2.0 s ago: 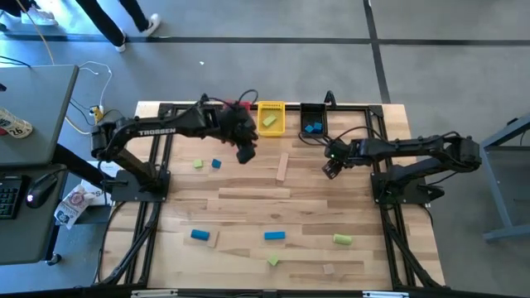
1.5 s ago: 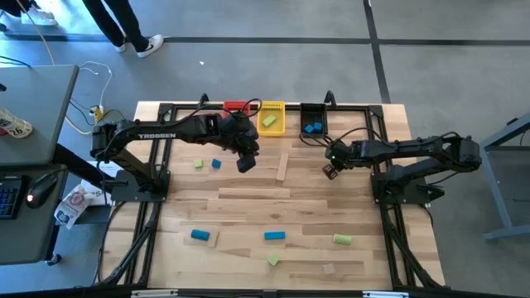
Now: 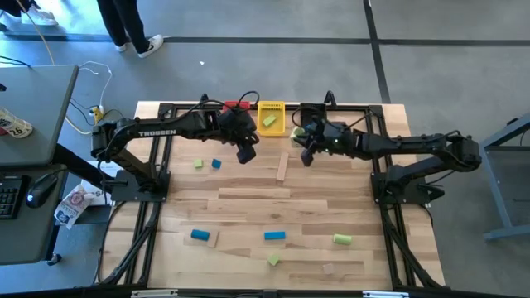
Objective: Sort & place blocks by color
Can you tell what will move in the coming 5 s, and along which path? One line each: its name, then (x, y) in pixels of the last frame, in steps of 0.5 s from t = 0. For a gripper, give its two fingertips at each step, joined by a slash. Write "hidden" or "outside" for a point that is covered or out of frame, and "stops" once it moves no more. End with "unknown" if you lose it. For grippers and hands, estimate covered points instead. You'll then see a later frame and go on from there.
light green block: (297, 137) (288, 127) (277, 122) (271, 122) (269, 121) (272, 127) stops
robot's left gripper: (252, 136)/(255, 142) (250, 138)/(252, 144) (247, 140)/(249, 146) (246, 140)/(249, 146) (246, 140)/(249, 146) (238, 146)/(241, 152) (233, 165)/(234, 172) (227, 182)/(229, 190) (219, 197)/(221, 204) (212, 209)/(217, 215) (206, 218)/(215, 224)
robot's right gripper: (295, 138)/(295, 138) (285, 127)/(285, 127) (276, 129)/(276, 128) (267, 127)/(267, 127) (270, 123)/(270, 122) (271, 124)/(275, 118) (279, 134)/(282, 127) (285, 152)/(286, 144) (284, 162)/(284, 154) stops

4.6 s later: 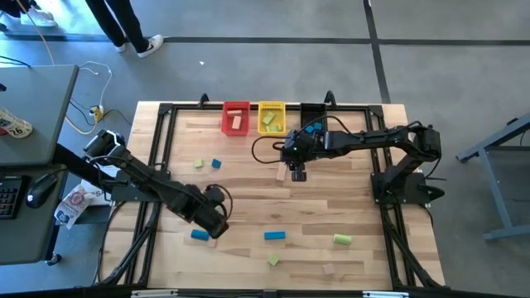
robot's left gripper: (211, 210)/(216, 217) (206, 220)/(215, 225) (212, 225)/(220, 229) (210, 227)/(219, 230) (210, 232)/(219, 236) (208, 236)/(217, 240) (208, 239)/(215, 243) (215, 230)/(219, 233) (229, 196)/(233, 199) (234, 148)/(238, 152) (238, 119)/(242, 122)
robot's right gripper: (285, 164)/(285, 155) (285, 164)/(285, 156) (286, 164)/(286, 156) (287, 165)/(287, 157) (287, 165)/(287, 157) (287, 165)/(287, 157) (287, 165)/(287, 157) (288, 165)/(288, 157) (287, 172)/(287, 164) (284, 186)/(284, 177) (277, 194)/(276, 186)

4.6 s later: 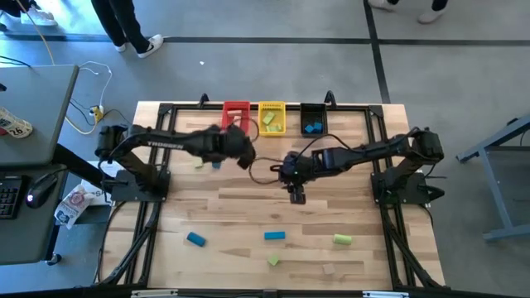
robot's left gripper: (235, 141)/(239, 144) (235, 115)/(240, 118) (233, 117)/(237, 119) (232, 117)/(239, 121) (241, 122)/(248, 127) (250, 135)/(256, 142) (253, 144)/(258, 152) stops
robot's right gripper: (282, 188)/(282, 179) (275, 195)/(275, 186) (274, 199)/(273, 190) (278, 209)/(276, 200) (299, 213)/(297, 205) (320, 222)/(319, 214) (336, 234)/(336, 223) (338, 242)/(339, 229) (338, 244)/(339, 232) (338, 241)/(339, 234) (323, 222)/(324, 217)

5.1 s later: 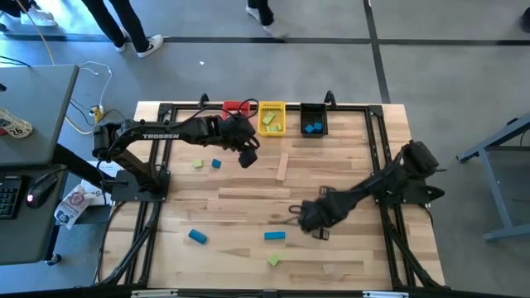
robot's left gripper: (250, 140)/(255, 149) (230, 138)/(236, 147) (222, 136)/(226, 146) (222, 137)/(223, 148) (224, 145)/(223, 156) (218, 149)/(217, 159) (217, 151)/(215, 162) (214, 155)/(212, 164) stops
robot's right gripper: (318, 215)/(319, 211) (291, 183)/(292, 179) (272, 146)/(274, 142) (271, 109)/(273, 105) (269, 115)/(272, 113) (270, 117)/(274, 114) (270, 116)/(277, 112) (271, 110)/(277, 105) (276, 107)/(282, 101) stops

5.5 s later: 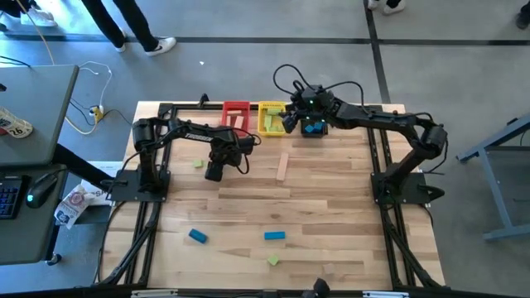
robot's left gripper: (215, 162)/(214, 166) (229, 164)/(228, 169) (259, 162)/(258, 167) (281, 149)/(282, 154) (289, 143)/(290, 149) (294, 140)/(296, 146) (294, 138)/(296, 144) (292, 137)/(296, 146) (277, 136)/(281, 146) (262, 156)/(264, 167) (231, 171)/(231, 182)
robot's right gripper: (279, 114)/(285, 108) (289, 130)/(294, 123) (289, 147)/(293, 140) (289, 150)/(294, 143) (289, 149)/(294, 142) (287, 145)/(292, 139) (287, 142)/(289, 140) (292, 141)/(293, 139) (308, 131)/(310, 128) (308, 122)/(310, 120) (309, 116)/(311, 114)

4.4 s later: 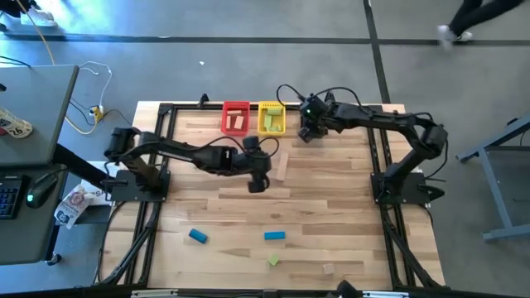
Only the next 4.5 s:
robot's left gripper: (269, 156)/(270, 167) (236, 167)/(236, 178) (232, 181)/(231, 192) (232, 183)/(231, 194) (232, 180)/(232, 191) (231, 181)/(232, 191) (232, 180)/(232, 191) (233, 180)/(235, 190) stops
robot's right gripper: (309, 123)/(311, 121) (308, 117)/(311, 115) (307, 117)/(310, 115) (304, 120)/(310, 115) (293, 164)/(295, 156) (286, 206)/(284, 196) (280, 229)/(274, 218) (280, 252)/(271, 241) (278, 258)/(269, 249) (279, 267)/(270, 258)

